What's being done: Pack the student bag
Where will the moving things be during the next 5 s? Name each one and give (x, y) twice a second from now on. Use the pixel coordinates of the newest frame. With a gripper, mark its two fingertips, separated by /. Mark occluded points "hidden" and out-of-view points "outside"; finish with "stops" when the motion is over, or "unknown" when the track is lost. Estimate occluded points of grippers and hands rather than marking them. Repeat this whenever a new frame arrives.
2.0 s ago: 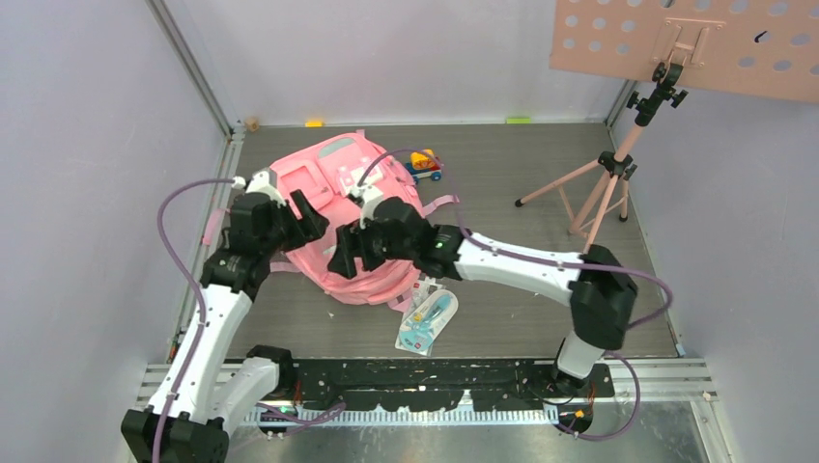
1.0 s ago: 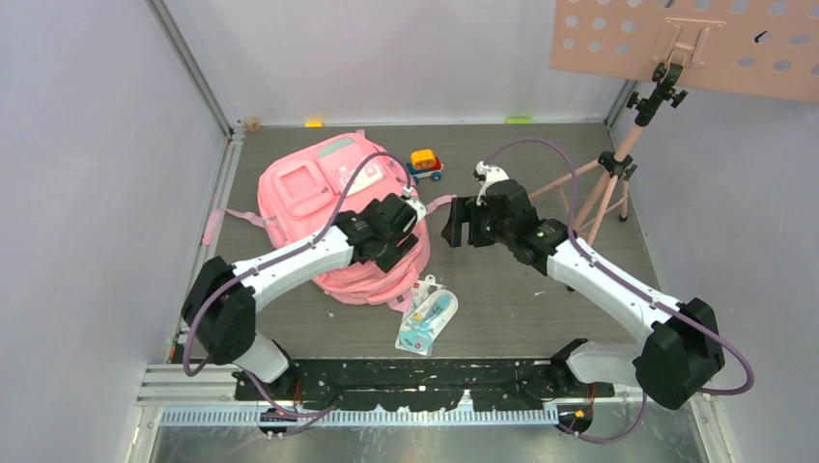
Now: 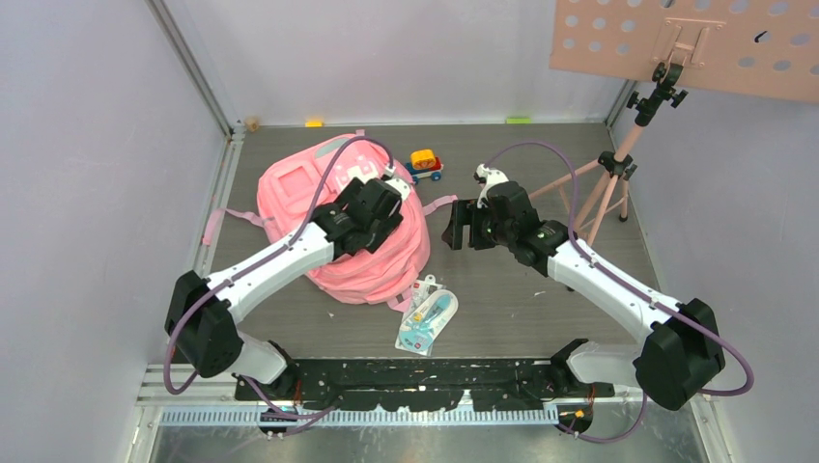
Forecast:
blue correction tape blister pack: (426, 317) (426, 317) (426, 317) (426, 317) (426, 317) (425, 317) (422, 312) (418, 293) (413, 273) (391, 246) (379, 232)
robot's left gripper: (339, 210)/(366, 232) (354, 229)/(356, 230) (353, 208)/(355, 210) (357, 216)/(359, 217) stops
robot's right gripper: (444, 237)/(473, 233) (445, 244)/(471, 244) (445, 273)/(471, 281) (426, 293)/(455, 300) (421, 299)/(447, 304) (426, 303)/(452, 307) (430, 299)/(439, 300) (444, 282)/(455, 283) (408, 252)/(420, 251) (388, 227)/(399, 228) (378, 210)/(390, 212)

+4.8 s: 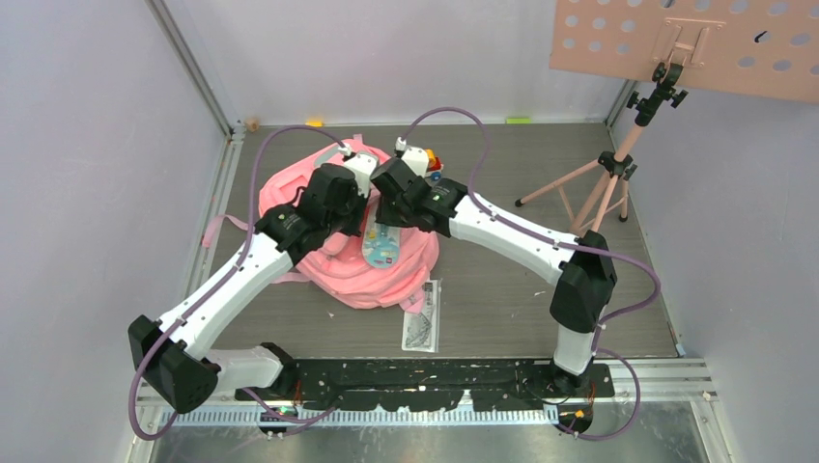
blue correction tape blister pack: (381, 235) (379, 234) (378, 235) (375, 235) (363, 235) hidden hidden hidden hidden (340, 226) (333, 224)
robot's left gripper: (362, 215)/(364, 216) (359, 214)/(361, 215) (360, 215)/(362, 216) (360, 215)/(362, 216) (359, 215)/(361, 216) (358, 214)/(360, 215) (358, 215)/(360, 216) (357, 214)/(359, 215) (356, 214)/(358, 215) (330, 203)/(332, 203) (317, 199)/(319, 200)
robot's right gripper: (381, 213)/(393, 215) (377, 212)/(400, 216) (399, 228)/(411, 232) (383, 242)/(393, 246) (368, 239)/(368, 239) (347, 240)/(348, 241) (340, 238)/(352, 244) (362, 252)/(390, 253) (389, 255)/(414, 255) (434, 265)/(461, 264) (426, 277)/(444, 271)

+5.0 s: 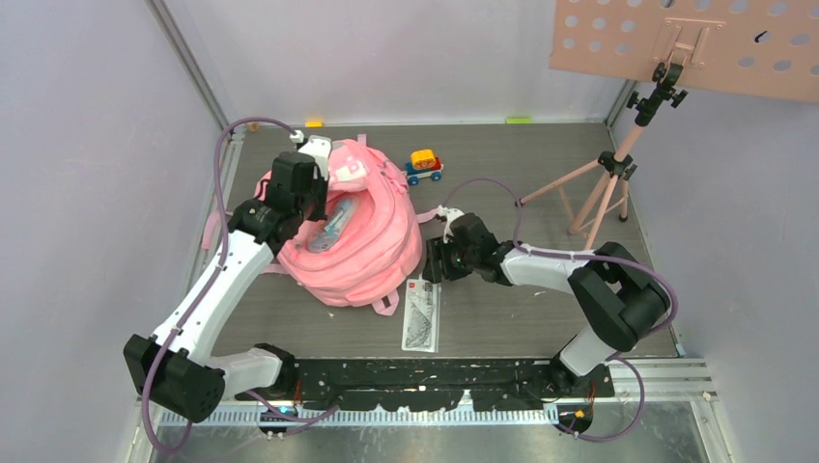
clear ruler set packet: (421, 315) (421, 315) (419, 313) (439, 288) (488, 234) (443, 232) (421, 241) (419, 250) (419, 250) (419, 247) (416, 240)
robot's left gripper: (317, 199)/(319, 200) (318, 200)/(320, 200) (320, 200)/(322, 200) (347, 210)/(349, 210) (381, 210)/(406, 231) (413, 221)/(424, 255) (409, 222)/(423, 257) (416, 238)/(420, 255) (416, 239)/(420, 253) (418, 248)/(419, 249) (415, 236)/(416, 237)
robot's right gripper: (424, 276)/(442, 270) (415, 275)/(427, 270) (419, 279)/(421, 279) (463, 248)/(463, 248) (480, 216)/(480, 216) (432, 212)/(432, 212) (423, 216)/(423, 216) (421, 218)/(421, 218) (420, 222)/(420, 221) (427, 209)/(436, 201) (433, 225)/(453, 205)

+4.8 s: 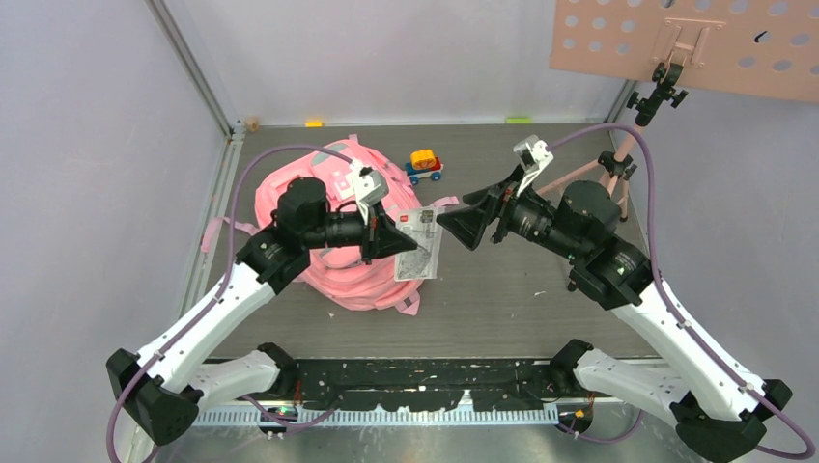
clear ruler set packet: (417, 244) (415, 229) (416, 231) (423, 227) (468, 226) (446, 245) (406, 258) (376, 257) (366, 248) (359, 246) (362, 253)
robot's left gripper: (416, 241)/(416, 242) (412, 227)/(412, 228) (414, 230)/(414, 231) (391, 208)/(408, 233) (361, 226)/(388, 252) (357, 230)/(363, 235) (355, 226)/(356, 227) (359, 229)/(361, 230) stops
robot's right gripper: (438, 216)/(462, 197) (420, 245)/(433, 225) (413, 237)/(415, 232) (422, 228)/(423, 228) (468, 225)/(469, 225) (458, 242)/(459, 242) (401, 261)/(401, 261) (377, 249)/(378, 250) (370, 229)/(370, 229) (354, 222)/(360, 227) (370, 229)/(375, 231)

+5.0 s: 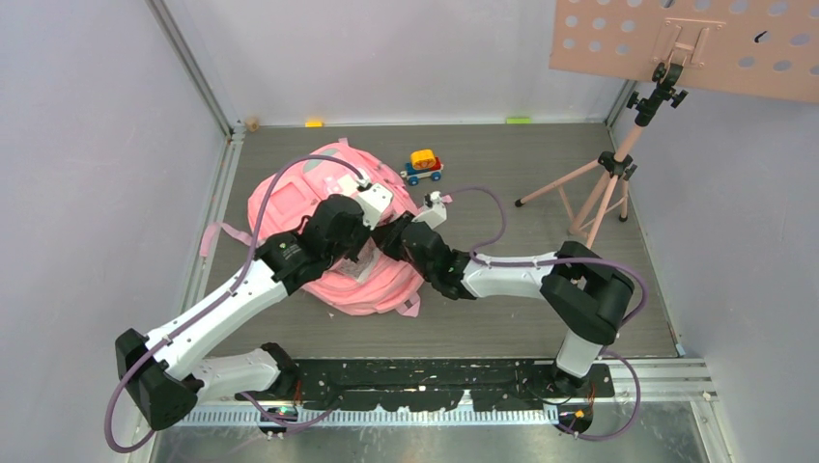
pink backpack: (337, 228) (337, 228) (337, 228) (337, 228) (337, 228) (337, 228) (337, 228) (343, 228) (352, 228) stops
robot's left gripper: (360, 233)/(362, 234) (361, 234)/(363, 235) (360, 232)/(361, 233) (355, 229)/(357, 230) (353, 227)/(355, 228) (355, 230)/(357, 231) (357, 231)/(358, 233) (370, 234)/(371, 234) (402, 233)/(406, 235) (363, 214)/(401, 224) (326, 247)/(353, 244)
robot's right gripper: (373, 230)/(375, 232) (380, 228)/(380, 228) (363, 213)/(363, 214) (354, 210)/(357, 217) (355, 214)/(367, 226) (378, 227)/(381, 229) (365, 213)/(366, 214) (385, 223)/(405, 229) (436, 233)/(465, 235) (419, 272)/(445, 272) (360, 282)/(397, 282)

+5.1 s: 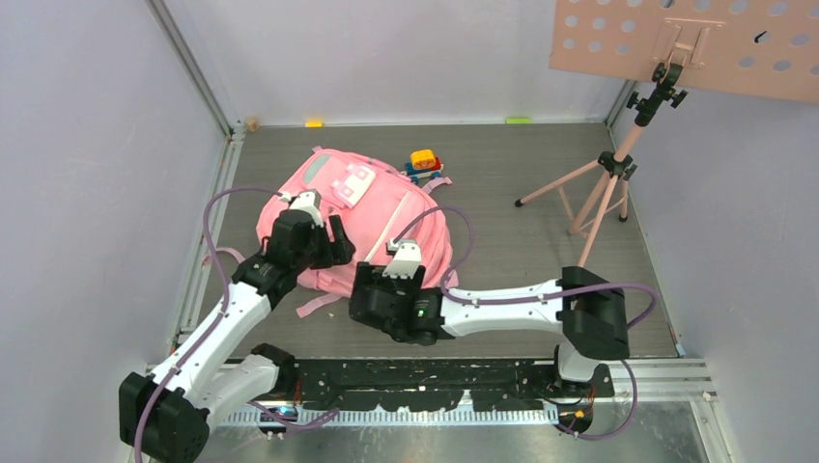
robot's left gripper: (327, 250)/(353, 247) (336, 249)/(348, 247) (338, 249)/(348, 247) (338, 249)/(348, 247) (338, 248)/(348, 247) (339, 249)/(348, 247) (340, 248)/(347, 246) (340, 247)/(346, 246) (339, 241)/(345, 240) (339, 221)/(370, 230) (404, 235)/(425, 259)
robot's right gripper: (358, 281)/(396, 283) (365, 270)/(403, 276) (380, 272)/(415, 276) (412, 269)/(444, 270) (376, 281)/(399, 278) (377, 273)/(391, 273) (388, 273)/(388, 273) (412, 261)/(412, 261) (424, 239)/(425, 238) (429, 234)/(429, 233) (432, 235)/(432, 234)

